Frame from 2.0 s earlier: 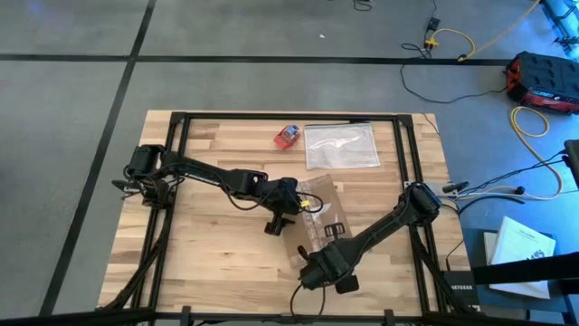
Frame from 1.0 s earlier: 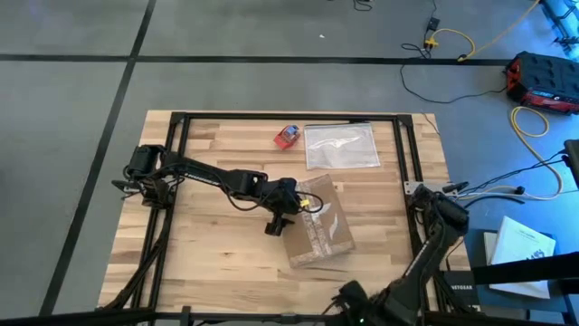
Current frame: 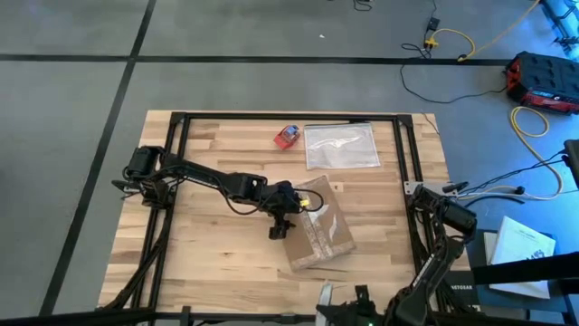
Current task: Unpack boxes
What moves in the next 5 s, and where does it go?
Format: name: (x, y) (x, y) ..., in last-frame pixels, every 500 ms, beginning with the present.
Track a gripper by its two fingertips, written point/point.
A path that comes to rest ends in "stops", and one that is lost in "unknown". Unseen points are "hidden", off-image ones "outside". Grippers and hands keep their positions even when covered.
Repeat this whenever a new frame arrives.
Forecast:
grey utility knife: (323, 310) (329, 309) (331, 310) (331, 312) (331, 312) (331, 312) (330, 310) (322, 305) (319, 280) (325, 278) (333, 277)
robot's left gripper: (295, 216)/(294, 229) (302, 216)/(301, 230) stops
robot's right gripper: (316, 306)/(317, 305) (327, 301)/(327, 301) (325, 311)/(326, 311) (326, 310)/(326, 310) (326, 311)/(326, 311) (326, 311)/(326, 310) (325, 309)/(326, 309) (315, 303)/(316, 303) (313, 270)/(315, 270) (320, 274)/(322, 273) (325, 265)/(327, 265)

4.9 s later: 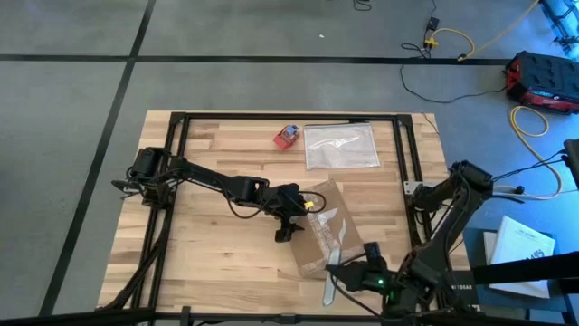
grey utility knife: (332, 276) (339, 280) (346, 283) (352, 286) (351, 292) (348, 292) (346, 291) (344, 291) stops
robot's right gripper: (326, 267)/(327, 267) (326, 268)/(327, 268) (338, 276)/(339, 276) (346, 278)/(347, 278) (345, 289)/(345, 290) (342, 286)/(343, 288) (342, 286)/(342, 288) (340, 286)/(340, 288) (338, 283)/(338, 285) stops

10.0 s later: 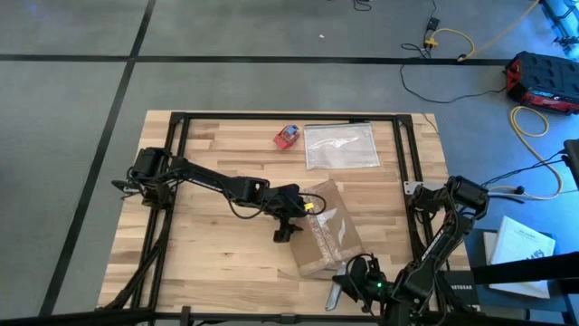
robot's left gripper: (305, 216)/(303, 230) (305, 216)/(303, 230) (305, 216)/(303, 230) (305, 217)/(302, 230) (303, 218)/(298, 232) (286, 245)/(274, 255) (299, 243)/(288, 251) (303, 245)/(293, 254) (306, 246)/(296, 255) stops

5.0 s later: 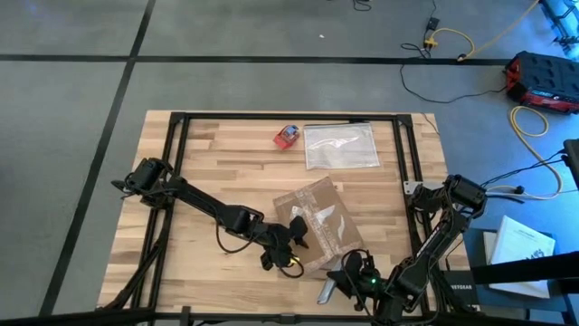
grey utility knife: (330, 281) (329, 281) (329, 282) (327, 282) (327, 283) (325, 283) (323, 286) (326, 298) (329, 306) (328, 303) (345, 291)
robot's left gripper: (309, 246)/(300, 256) (309, 246)/(300, 256) (311, 246)/(302, 257) (312, 253)/(303, 263) (313, 253)/(304, 263) (313, 253)/(304, 263) (315, 253)/(306, 264) (314, 252)/(305, 263) (306, 243)/(299, 256) (302, 243)/(298, 258) (298, 252)/(296, 267)
robot's right gripper: (327, 275)/(328, 278) (327, 277)/(328, 279) (326, 276)/(327, 279) (325, 276)/(325, 279) (324, 277)/(324, 280) (322, 276)/(323, 279) (319, 279)/(320, 282) (320, 294)/(321, 297) (324, 298)/(325, 300) (313, 297)/(315, 298) (339, 287)/(341, 286)

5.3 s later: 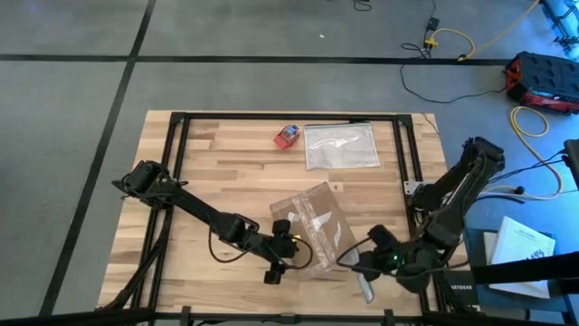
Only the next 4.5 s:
grey utility knife: (362, 276) (358, 250) (355, 236) (354, 222) (367, 208) (371, 189) (360, 177) (344, 179) (348, 169) (349, 174)
robot's left gripper: (298, 252)/(296, 268) (299, 252)/(296, 268) (299, 252)/(296, 267) (299, 252)/(296, 267) (299, 252)/(296, 267) (299, 252)/(296, 267) (299, 252)/(296, 268) (300, 250)/(297, 265) (302, 250)/(300, 266) (310, 238)/(310, 254)
robot's right gripper: (353, 269)/(355, 268) (349, 245)/(351, 244) (342, 230)/(344, 228) (348, 226)/(348, 222) (360, 211)/(360, 207) (366, 193)/(366, 189) (353, 177)/(354, 173) (339, 184)/(340, 180) (343, 173)/(345, 171) (343, 179)/(345, 177)

